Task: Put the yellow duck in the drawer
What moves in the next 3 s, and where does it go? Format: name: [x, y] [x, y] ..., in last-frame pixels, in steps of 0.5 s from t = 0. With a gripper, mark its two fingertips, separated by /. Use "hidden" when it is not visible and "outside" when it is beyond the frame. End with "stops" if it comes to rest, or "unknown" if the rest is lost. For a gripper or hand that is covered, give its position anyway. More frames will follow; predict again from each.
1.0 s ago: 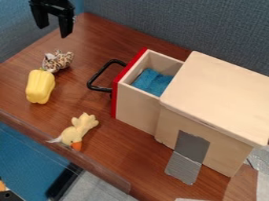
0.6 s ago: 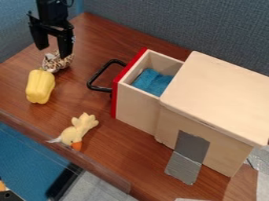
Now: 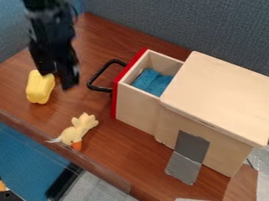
yellow plush duck: [77, 132] [80, 127] [97, 104] [114, 81] [147, 73] [147, 68] [148, 65]
black robot gripper: [46, 74]/[69, 88] [68, 108]/[89, 127] [88, 90]/[104, 104] [109, 71]/[120, 81] [140, 65]/[151, 73] [142, 61]/[155, 69] [143, 59]/[157, 67]

